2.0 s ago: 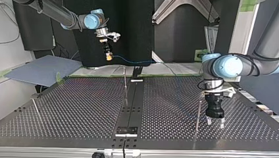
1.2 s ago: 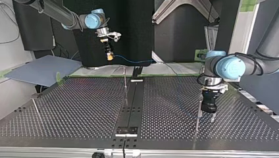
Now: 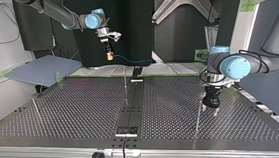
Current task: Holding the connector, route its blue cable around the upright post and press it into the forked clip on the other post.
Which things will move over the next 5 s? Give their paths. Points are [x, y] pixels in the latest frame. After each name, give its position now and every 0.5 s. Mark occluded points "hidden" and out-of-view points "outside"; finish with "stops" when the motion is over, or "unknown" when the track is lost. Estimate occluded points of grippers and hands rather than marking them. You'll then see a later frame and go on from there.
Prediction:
robot's left gripper: [210, 112] [210, 106] [219, 99] [239, 110] [247, 118] [223, 114] [211, 102] [214, 94] [213, 86] [212, 80] [211, 80]

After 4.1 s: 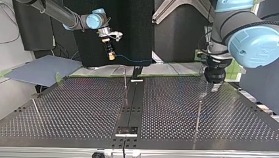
blue cable with connector: [179, 76] [179, 76] [179, 76] [179, 76] [179, 76] [179, 76] [178, 76] [176, 77] [173, 78] stops
robot's left gripper: [212, 84] [212, 80] [212, 80] [215, 76] [193, 69] [179, 69] [174, 74] [176, 85] [177, 93] [180, 100] [180, 105]
robot's right gripper: [112, 56] [112, 56] [112, 56] [112, 56] [112, 56] [113, 56] [113, 56] [111, 58] [107, 59] stops

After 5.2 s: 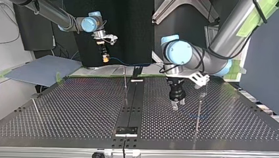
robot's left gripper: [178, 106] [178, 107] [179, 100] [177, 91] [175, 88] [169, 79] [164, 73] [157, 70] [156, 69] [151, 66] [149, 66]

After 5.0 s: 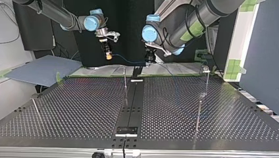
robot's left gripper: [149, 66] [147, 64] [142, 62] [140, 63] [136, 64] [134, 66] [136, 67] [138, 68] stops

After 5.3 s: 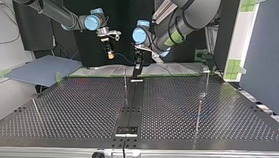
blue cable with connector: [173, 77] [170, 78] [167, 78] [166, 78] [164, 79] [163, 80] [161, 81] stops
robot's left gripper: [137, 67] [137, 67] [134, 66] [133, 68] [133, 69] [134, 69] [134, 70] [134, 74] [135, 77] [133, 76] [134, 74]
robot's right gripper: [111, 55] [109, 57] [107, 59] [105, 62] [104, 63] [101, 63] [98, 64] [95, 65] stops

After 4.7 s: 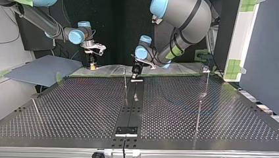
blue cable with connector: [160, 83] [161, 82] [162, 82] [163, 81] stops
robot's left gripper: [134, 76] [132, 71] [128, 70] [129, 68] [128, 69] [127, 68] [124, 68] [120, 66] [119, 64] [114, 62] [116, 60]

